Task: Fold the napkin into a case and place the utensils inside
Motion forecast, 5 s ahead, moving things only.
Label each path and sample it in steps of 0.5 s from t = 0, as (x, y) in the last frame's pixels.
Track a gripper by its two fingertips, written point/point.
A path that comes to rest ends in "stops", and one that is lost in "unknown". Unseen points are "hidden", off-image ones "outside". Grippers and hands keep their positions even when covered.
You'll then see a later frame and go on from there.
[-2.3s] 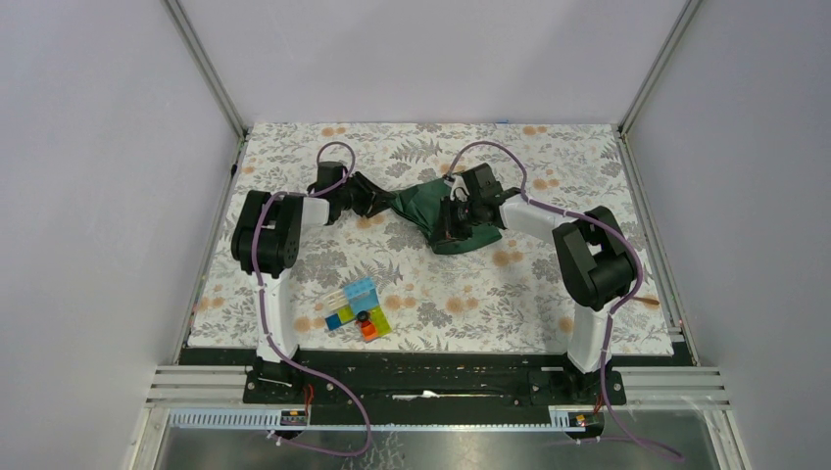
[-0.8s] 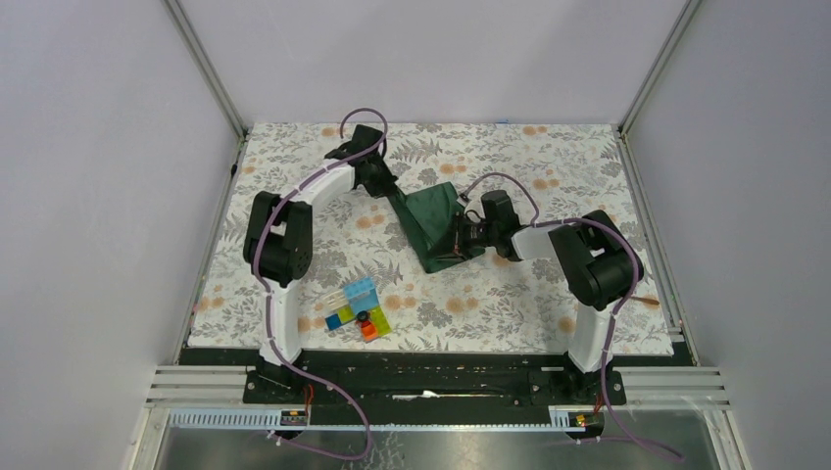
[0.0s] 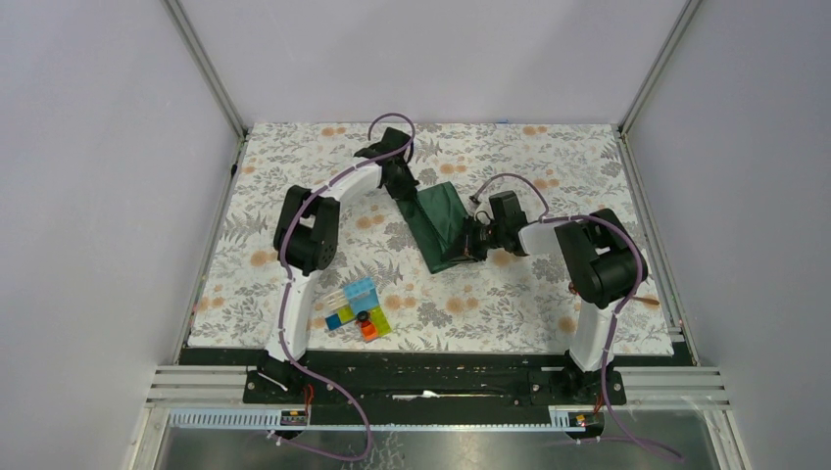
robot's left gripper: (412, 195)/(413, 195) (413, 195)/(413, 195) (414, 194)/(415, 194) (415, 192)/(418, 191) (401, 187)/(418, 175) (403, 186)/(403, 186) (410, 194)/(410, 194) (414, 184)/(414, 183) (419, 182)/(419, 181) (420, 192)/(420, 192) (418, 191)/(418, 191)
robot's right gripper: (443, 259)/(443, 259) (441, 247)/(460, 246) (418, 210)/(434, 207) (425, 212)/(426, 212) (430, 212)/(430, 212) (430, 211)/(430, 211) (430, 213)/(430, 213) (428, 212)/(428, 212) (424, 210)/(424, 210) (422, 210)/(423, 210) (424, 203)/(441, 204)

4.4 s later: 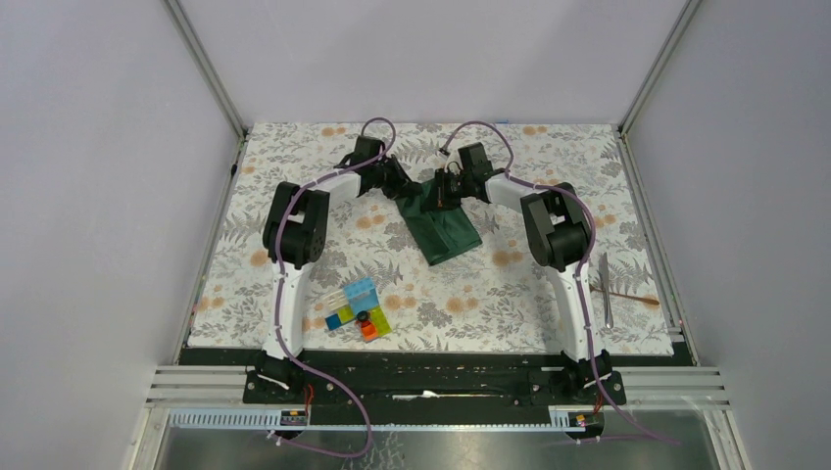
robot's left gripper: (420, 190)/(420, 190) (418, 191)/(418, 191) (418, 191)/(418, 191) (418, 191)/(418, 191) (418, 190)/(419, 188) (415, 184)/(430, 171) (432, 254)/(459, 260) (454, 262)/(475, 272) (458, 268)/(463, 270) (455, 267)/(455, 267) (456, 261)/(456, 261)
robot's right gripper: (422, 209)/(423, 209) (428, 205)/(444, 206) (391, 214)/(404, 219) (401, 239)/(413, 244) (435, 257)/(456, 259) (460, 204)/(477, 209) (449, 244)/(465, 257) (530, 227)/(555, 250) (515, 245)/(540, 265) (482, 241)/(500, 256) (456, 232)/(472, 240)

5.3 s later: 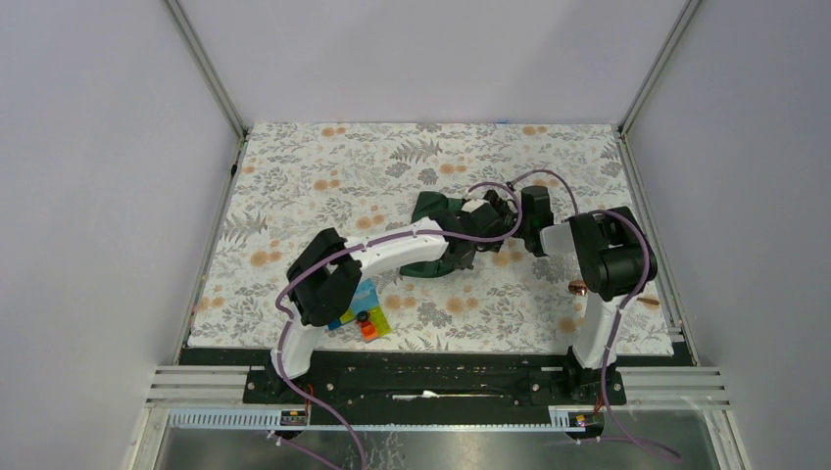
dark green napkin: (443, 235) (443, 235) (443, 236) (445, 238) (456, 242) (455, 244) (435, 243) (416, 238) (408, 234) (432, 253) (459, 261)
robot's left gripper: (455, 261)/(455, 261) (454, 264)/(454, 264) (454, 264)/(454, 264) (457, 266)/(457, 266) (483, 275)/(483, 275) (479, 276)/(479, 276) (451, 264)/(451, 264) (429, 262)/(429, 262) (412, 258)/(412, 258) (448, 271)/(448, 271) (483, 284)/(483, 284)
robot's right gripper: (454, 225)/(467, 240) (456, 224)/(463, 236) (462, 220)/(467, 228) (467, 226)/(467, 226) (486, 230)/(486, 230) (479, 226)/(479, 226) (459, 216)/(459, 216) (435, 214)/(435, 214) (421, 213)/(421, 213) (453, 229)/(453, 229) (488, 235)/(488, 235)

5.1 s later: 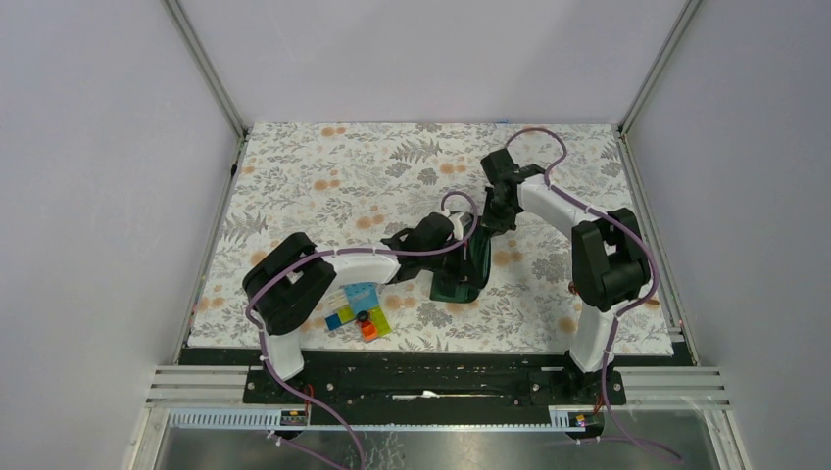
dark green napkin: (464, 262) (443, 260) (437, 256) (434, 255) (432, 255) (431, 254) stops
robot's left gripper: (483, 285)/(483, 285) (455, 281)/(455, 281) (434, 279)/(448, 277) (406, 259)/(418, 254) (416, 254)/(417, 253) (419, 252)/(420, 252) (420, 252)/(420, 252) (407, 257)/(413, 255) (413, 253)/(428, 248) (417, 255)/(421, 254) (417, 255)/(418, 255)
robot's right gripper: (488, 235)/(488, 235) (458, 228)/(458, 228) (451, 229)/(451, 229) (447, 229)/(447, 229) (441, 231)/(441, 231) (431, 229)/(431, 229) (425, 235)/(425, 235) (420, 235)/(420, 235) (418, 234)/(418, 234) (411, 233)/(421, 234) (405, 221)/(421, 221)

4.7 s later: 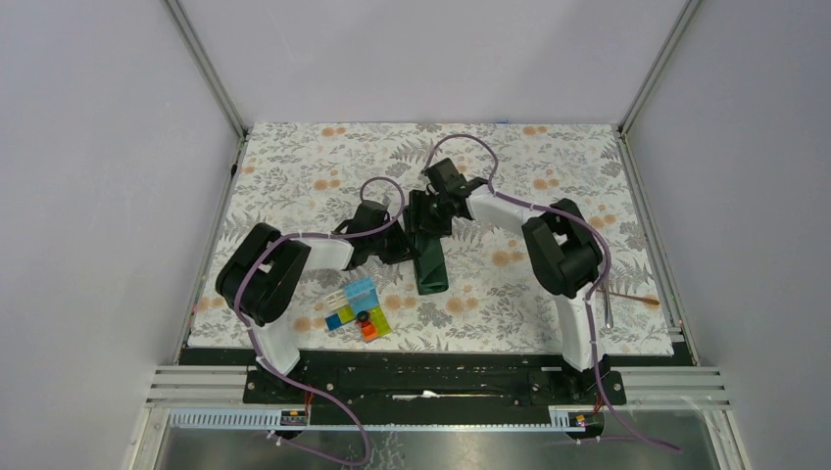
robot's left gripper: (417, 255)/(419, 254) (417, 255)/(418, 255) (417, 255)/(418, 255) (417, 255)/(418, 255) (417, 255)/(418, 255) (417, 255)/(418, 255) (395, 263)/(414, 252) (377, 235)/(387, 229) (407, 256)/(410, 254) (374, 247)/(384, 241) (394, 225)/(401, 223)
robot's right gripper: (406, 235)/(425, 237) (404, 216)/(419, 215) (407, 216)/(419, 214) (400, 217)/(412, 213) (404, 218)/(413, 214) (409, 215)/(409, 215) (409, 220)/(409, 220) (411, 214)/(411, 214) (399, 204)/(399, 204) (402, 211)/(402, 211) (401, 211)/(401, 211)

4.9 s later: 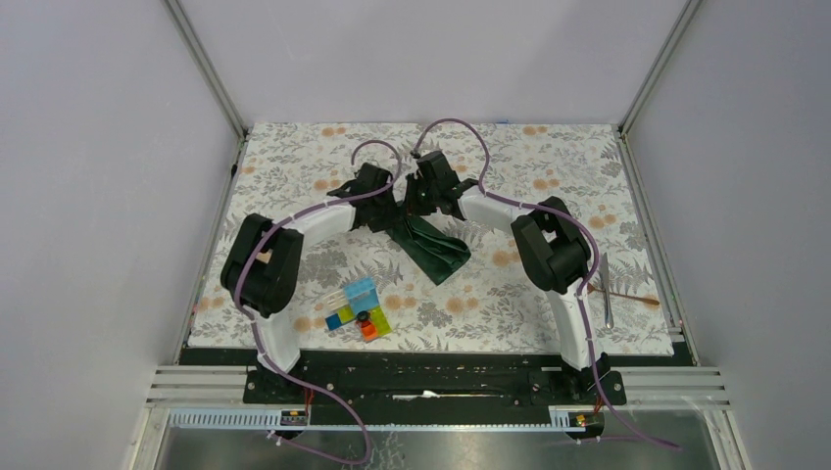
robot's left gripper: (391, 225)/(400, 221) (388, 225)/(395, 223) (388, 226)/(394, 225) (392, 226)/(392, 226) (390, 227)/(390, 227) (391, 226)/(391, 226) (385, 230)/(385, 230) (385, 234)/(385, 234) stops
robot's right gripper: (401, 211)/(401, 211) (401, 211)/(401, 211) (401, 211)/(401, 211) (399, 219)/(399, 219) (397, 227)/(397, 227) (393, 228)/(393, 228) (390, 228)/(393, 229) (392, 227)/(393, 227) (384, 233)/(384, 233) (387, 230)/(393, 231) (383, 220)/(387, 221)

